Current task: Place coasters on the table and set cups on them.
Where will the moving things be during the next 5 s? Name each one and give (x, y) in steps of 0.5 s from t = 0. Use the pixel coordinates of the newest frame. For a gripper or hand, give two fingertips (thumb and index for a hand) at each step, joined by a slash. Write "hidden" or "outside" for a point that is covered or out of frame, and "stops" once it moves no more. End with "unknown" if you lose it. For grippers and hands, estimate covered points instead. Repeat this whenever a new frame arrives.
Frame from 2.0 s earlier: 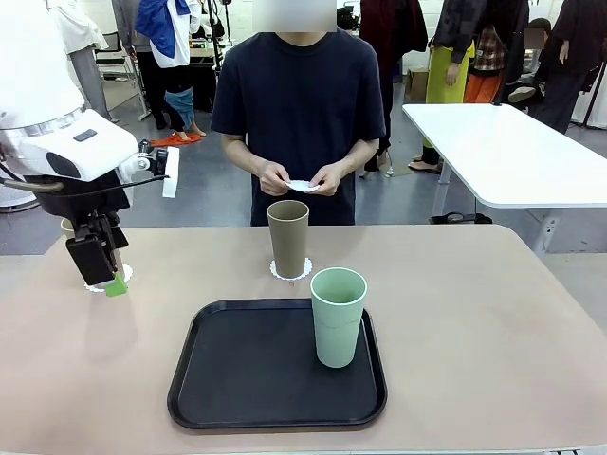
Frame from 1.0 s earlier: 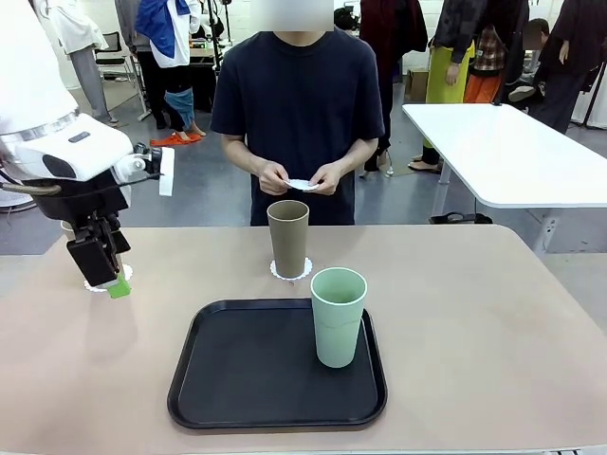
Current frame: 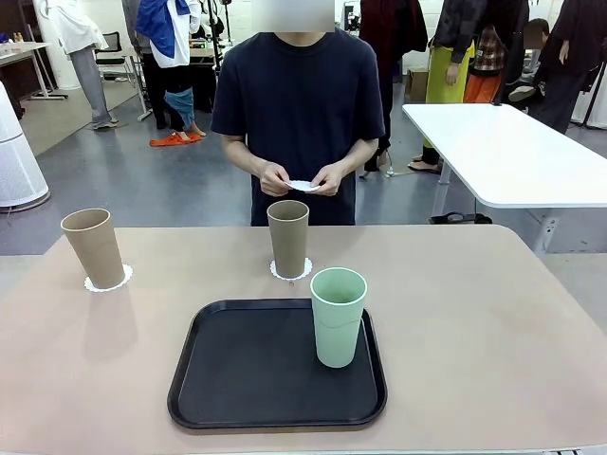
white paper coaster: (303, 186) (303, 186) (303, 186) (304, 186) (330, 185) (415, 192) (395, 186) (375, 180) (369, 184) (422, 229) (463, 264)
hand on the left: (288, 181)/(288, 188) (288, 181)/(289, 188) (288, 181)/(290, 188) (289, 181)/(291, 188) (294, 181)/(296, 188) (298, 182)/(300, 189) (301, 179)/(304, 188) (304, 176)/(307, 187) (305, 174)/(308, 187) (300, 176)/(303, 187) (295, 179)/(299, 189)
hand on the right: (312, 185)/(315, 191) (313, 185)/(315, 191) (313, 186)/(314, 192) (316, 185)/(315, 191) (345, 184)/(341, 190) (425, 191)/(422, 199) (406, 186)/(402, 193) (387, 180)/(381, 188) (381, 183)/(376, 190) (429, 223)/(432, 223) (466, 256)/(475, 250)
robot's left gripper: outside outside outside outside outside (2, 146)/outside outside outside stops

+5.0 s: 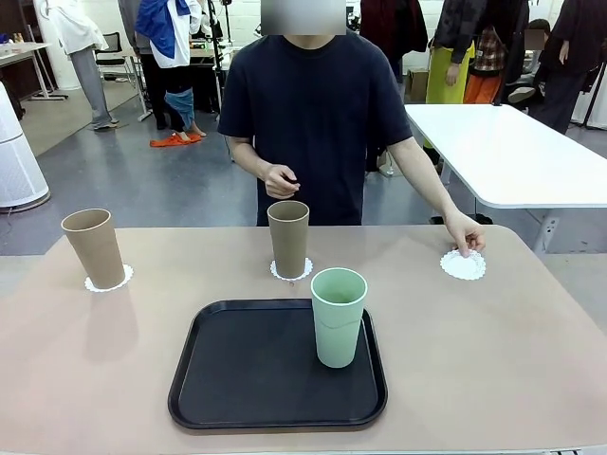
hand on the left: (295, 179)/(299, 189) (296, 188)/(300, 192) (284, 189)/(276, 200) (287, 192)/(284, 204) (291, 196)/(292, 207) (294, 202)/(298, 213) (293, 215)/(297, 227) (285, 222)/(289, 234) (279, 224)/(284, 237) (277, 224)/(281, 237) (275, 225)/(279, 238)
hand on the right: (466, 256)/(475, 250) (313, 191)/(311, 198) (271, 191)/(269, 204) (280, 193)/(280, 206) (288, 195)/(290, 209) (297, 200)/(301, 214) (309, 220)/(311, 232) (304, 222)/(305, 234) (299, 222)/(300, 233) (297, 221)/(296, 234) (296, 221)/(294, 234)
robot's right gripper: outside outside outside (527, 277)/(509, 292) (535, 270)/(515, 282) (478, 222)/(490, 228) (474, 185)/(507, 194) (459, 210)/(480, 231) (429, 286)/(456, 320) (424, 299)/(449, 332) (425, 280)/(435, 312)

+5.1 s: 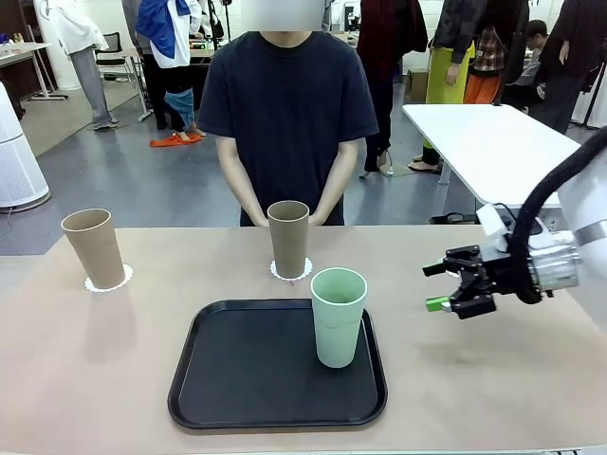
green cup: (338, 316) (338, 316) (338, 316) (338, 316) (338, 316) (338, 315) (337, 315) (337, 315) (337, 293) (338, 272) (366, 242)
robot's right gripper: (422, 275)/(426, 307) (368, 302)/(372, 336) (363, 306)/(369, 340) (360, 307)/(368, 341) (360, 308)/(367, 342) (350, 323)/(360, 358) (338, 323)/(348, 357) (327, 327)/(337, 361) (313, 339)/(315, 348) (316, 309)/(323, 338) (323, 207)/(322, 238)

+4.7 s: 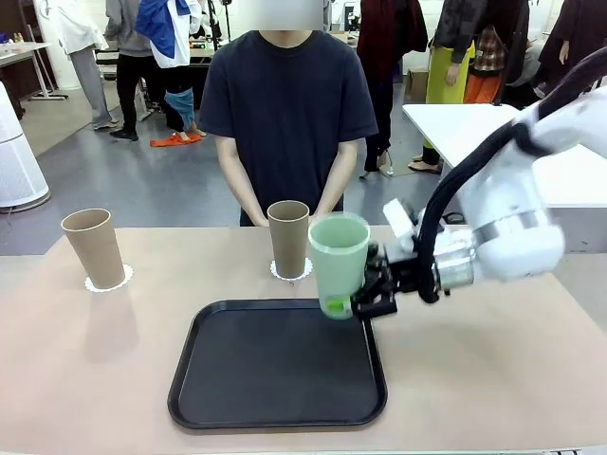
green cup: (339, 264) (384, 228) (429, 192) (483, 158) (547, 136) (535, 150) (525, 204) (519, 204) (518, 207) (479, 227) (478, 227)
robot's right gripper: (320, 272)/(324, 302) (324, 199)/(322, 230) (329, 199)/(328, 230) (480, 172)/(479, 198) (522, 155)/(518, 179) (514, 161)/(511, 185) (500, 215)/(504, 238) (493, 214)/(497, 236) (492, 217)/(496, 239) (456, 236)/(462, 257) (453, 236)/(459, 257)

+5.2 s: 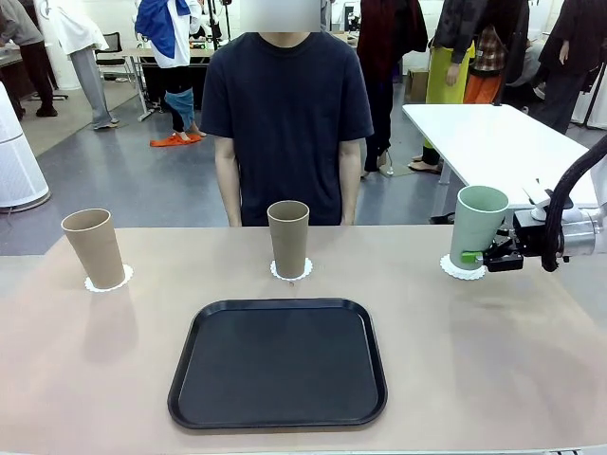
robot's right gripper: (453, 236)/(459, 257) (458, 225)/(460, 242) (457, 235)/(459, 248) (459, 243)/(463, 256) (454, 240)/(459, 257) (453, 243)/(459, 260) (453, 242)/(460, 262) (454, 241)/(461, 262) (456, 243)/(462, 265) (463, 248)/(470, 270) (487, 246)/(493, 269)

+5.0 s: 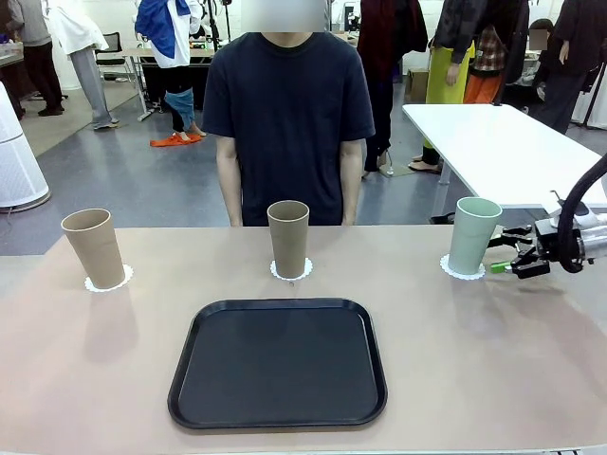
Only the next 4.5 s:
robot's right gripper: (487, 246)/(493, 269) (502, 231)/(501, 255) (526, 160)/(509, 195) (554, 188)/(530, 220) (575, 195)/(551, 218) (562, 206)/(544, 227) (563, 202)/(543, 223) (564, 202)/(544, 223) (582, 217)/(596, 212) outside

